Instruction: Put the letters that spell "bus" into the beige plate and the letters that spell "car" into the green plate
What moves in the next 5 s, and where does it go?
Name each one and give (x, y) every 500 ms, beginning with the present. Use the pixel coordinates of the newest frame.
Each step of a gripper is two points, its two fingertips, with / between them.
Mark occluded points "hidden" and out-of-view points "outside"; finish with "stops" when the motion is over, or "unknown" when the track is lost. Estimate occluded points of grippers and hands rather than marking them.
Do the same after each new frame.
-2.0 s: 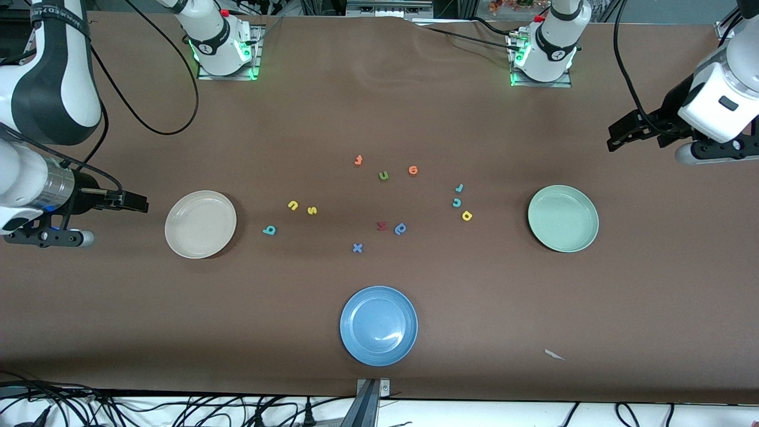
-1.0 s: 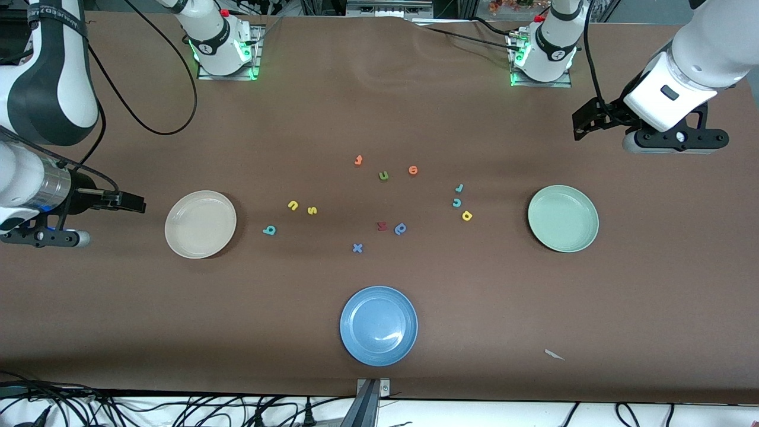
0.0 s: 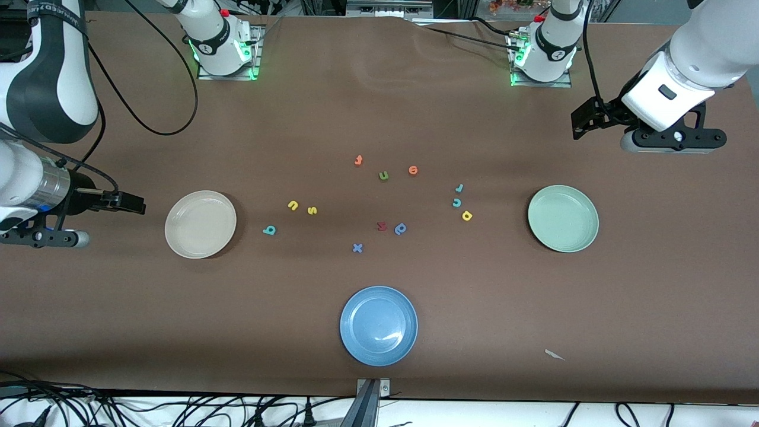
robot's left gripper: (576, 134)/(622, 135) (577, 135)/(624, 136) (578, 135)/(625, 136) (569, 132)/(616, 134) (570, 132)/(617, 134) (571, 132)/(618, 134) (591, 136)/(639, 135) (606, 138)/(654, 136) (628, 153)/(673, 147) (615, 151)/(661, 147) (593, 148)/(639, 147)
robot's right gripper: (102, 208)/(143, 210) (100, 207)/(141, 210) (98, 207)/(140, 210) (98, 207)/(140, 209) (98, 207)/(141, 209) (98, 207)/(141, 209) (98, 207)/(141, 209) (99, 207)/(141, 209) (99, 207)/(141, 209) (105, 206)/(146, 209) (126, 212)/(164, 214)

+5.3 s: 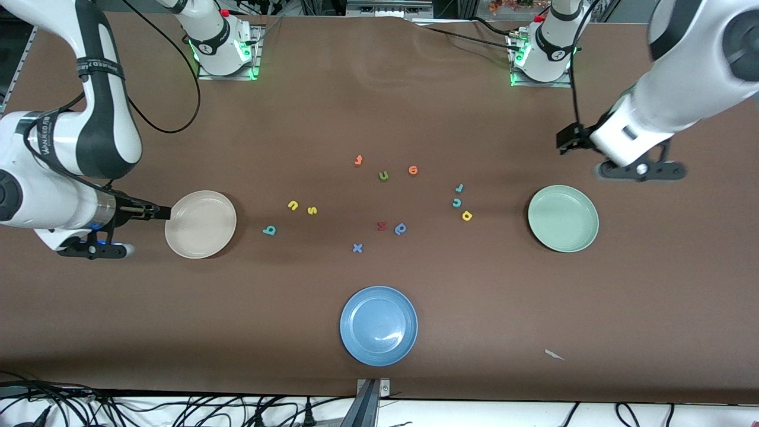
robot's left gripper: (564, 149)/(609, 151) (522, 171)/(562, 175) (480, 192)/(514, 193) (455, 199)/(486, 201) (458, 187)/(488, 189) (451, 181)/(481, 184) (447, 179)/(473, 182) (451, 181)/(467, 183) (452, 181)/(465, 183) stops
robot's right gripper: (130, 213)/(168, 215) (180, 208)/(217, 214) (244, 199)/(277, 204) (269, 194)/(298, 199) (274, 199)/(299, 203) (281, 199)/(305, 202) (284, 201)/(304, 204) (283, 205)/(303, 208) (288, 207)/(298, 209) (283, 212)/(292, 214) (218, 218)/(228, 219)

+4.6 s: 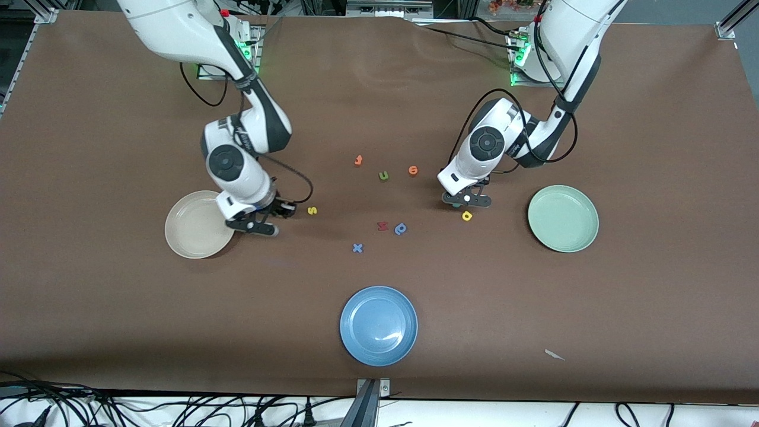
robot's left gripper: (453, 183)/(463, 184) (456, 185)/(459, 186) (477, 201)/(480, 201) (537, 203)/(541, 203) (541, 198)/(547, 199) (538, 198)/(550, 200) (510, 210)/(527, 214) (466, 206)/(488, 212) (454, 210)/(475, 215) stops
robot's right gripper: (276, 214)/(286, 215) (205, 220)/(216, 221) (173, 223)/(184, 223) (181, 231)/(213, 231) (233, 228)/(265, 232) (250, 230)/(280, 236) (255, 226)/(281, 231) (259, 227)/(280, 231) (261, 232)/(281, 236) (265, 234)/(276, 236) (260, 232)/(271, 234)

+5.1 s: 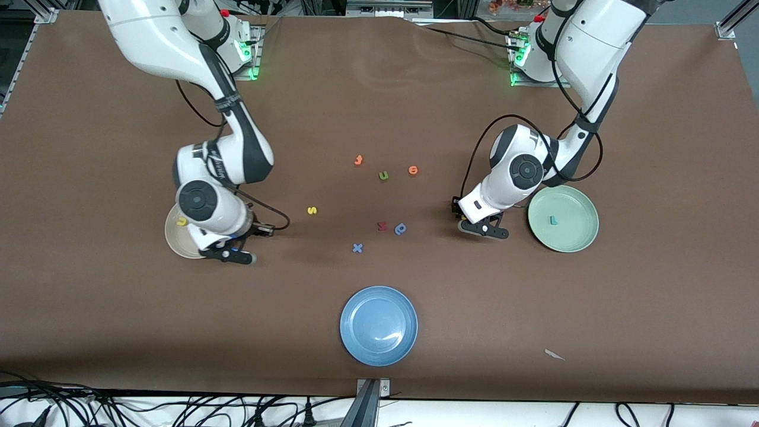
robot's left gripper: (456, 214)/(471, 217) (458, 214)/(471, 218) (459, 215)/(469, 218) (481, 216)/(492, 219) (536, 217)/(547, 220) (545, 213)/(557, 218) (531, 212)/(545, 217) (473, 201)/(491, 203) (452, 204)/(468, 205) stops
robot's right gripper: (253, 231)/(264, 233) (197, 226)/(210, 227) (189, 225)/(209, 225) (218, 221)/(251, 225) (275, 212)/(306, 218) (297, 205)/(326, 212) (301, 207)/(323, 212) (306, 209)/(320, 213) (309, 210)/(317, 212) (273, 214)/(283, 216) (215, 217)/(225, 218)

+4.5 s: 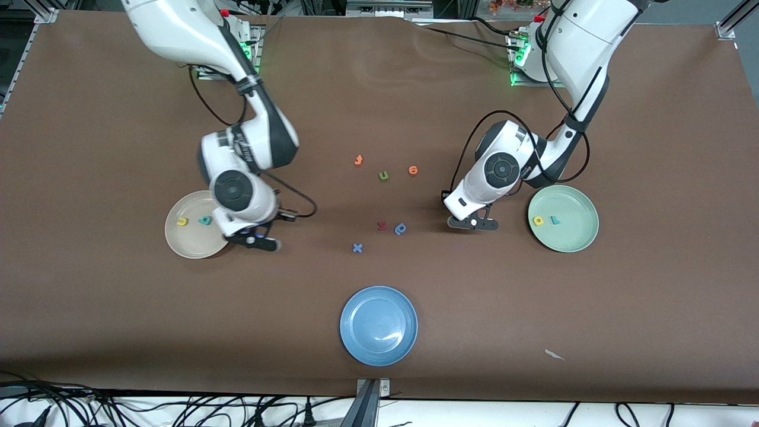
robot's left gripper: (449, 203)/(465, 205) (449, 202)/(463, 204) (452, 203)/(462, 204) (463, 203)/(473, 203) (524, 211)/(533, 214) (556, 213)/(569, 218) (552, 210)/(584, 220) (579, 202)/(618, 213) (605, 154)/(651, 164) (627, 117)/(675, 122) (622, 119)/(668, 122)
robot's right gripper: (272, 214)/(281, 216) (215, 217)/(225, 217) (206, 216)/(218, 216) (170, 223)/(206, 223) (108, 209)/(152, 212) (108, 209)/(152, 211) (110, 209)/(155, 210) (118, 209)/(161, 212) (101, 210)/(142, 213) (98, 208)/(140, 208) (104, 203)/(146, 203)

